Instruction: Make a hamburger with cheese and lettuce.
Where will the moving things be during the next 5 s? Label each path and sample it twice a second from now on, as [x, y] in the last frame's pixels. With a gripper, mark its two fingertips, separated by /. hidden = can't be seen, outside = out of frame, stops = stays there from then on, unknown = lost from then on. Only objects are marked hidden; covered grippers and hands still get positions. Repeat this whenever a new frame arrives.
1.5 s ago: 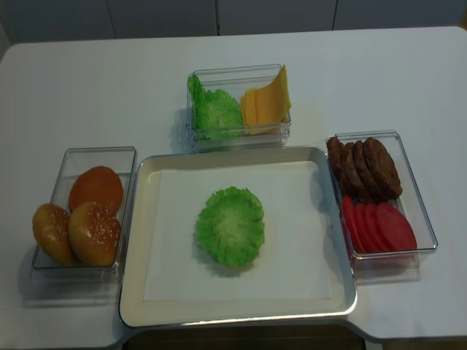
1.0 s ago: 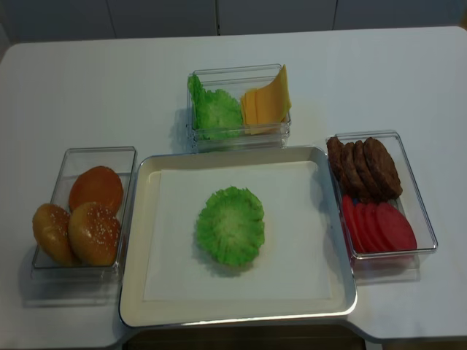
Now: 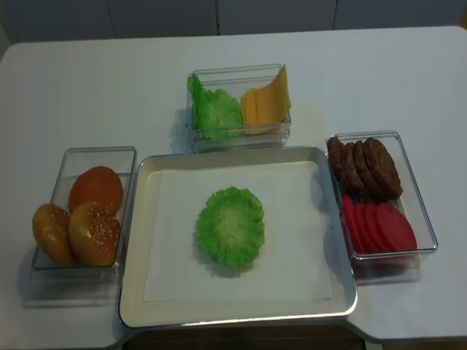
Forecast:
black robot gripper: outside outside [387, 197]/[416, 203] [366, 206]/[396, 209] [338, 217]/[369, 216] [335, 222]/[366, 220] [332, 226]/[364, 224] [330, 227]/[361, 226] [330, 226]/[361, 224] [333, 228]/[363, 225] [335, 228]/[362, 226]

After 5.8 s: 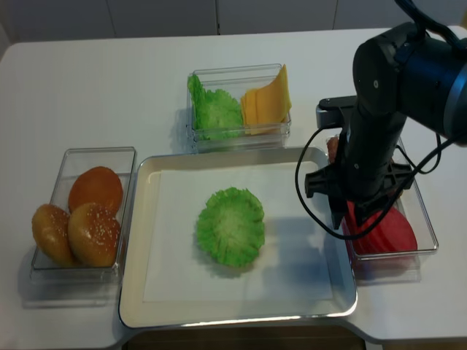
red tomato slice: [352, 225] [352, 225] [352, 222] [350, 210] [341, 190] [314, 186] [293, 179] [276, 178] [257, 191] [255, 193] [255, 194]
black robot gripper: [336, 230]/[360, 227] [344, 226]/[355, 224] [348, 222]/[354, 220] [345, 204]/[351, 203] [336, 180]/[343, 178] [313, 180]/[319, 178] [293, 174]/[299, 172] [274, 173]/[281, 172] [255, 185]/[261, 183] [252, 188]/[259, 186] [253, 189]/[260, 187]

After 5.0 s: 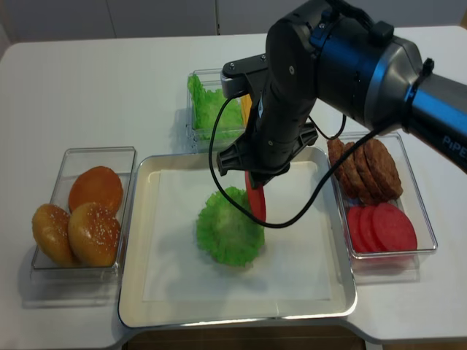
red tomato slice: [255, 194] [254, 195] [254, 196] [253, 199] [252, 202] [251, 204] [248, 207] [234, 214] [232, 219] [229, 223] [229, 224]
black robot gripper: [253, 189]/[260, 187] [252, 190]/[259, 188] [251, 192]/[258, 189] [249, 194]/[258, 191] [245, 198]/[258, 193] [241, 202]/[257, 196] [235, 207]/[253, 199] [232, 209]/[256, 200] [240, 217]/[264, 206] [248, 224]/[272, 213] [278, 184]/[304, 182]

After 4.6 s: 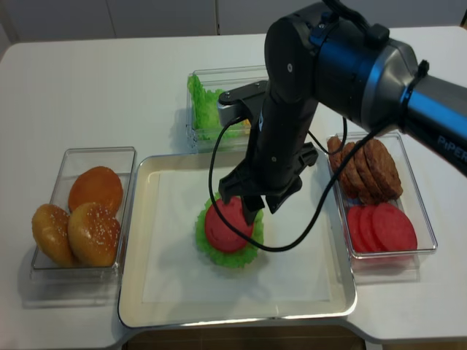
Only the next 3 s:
black robot gripper: [249, 225]/[273, 214] [282, 179]/[308, 177] [342, 152]/[365, 157] [454, 177]/[466, 182] outside outside outside

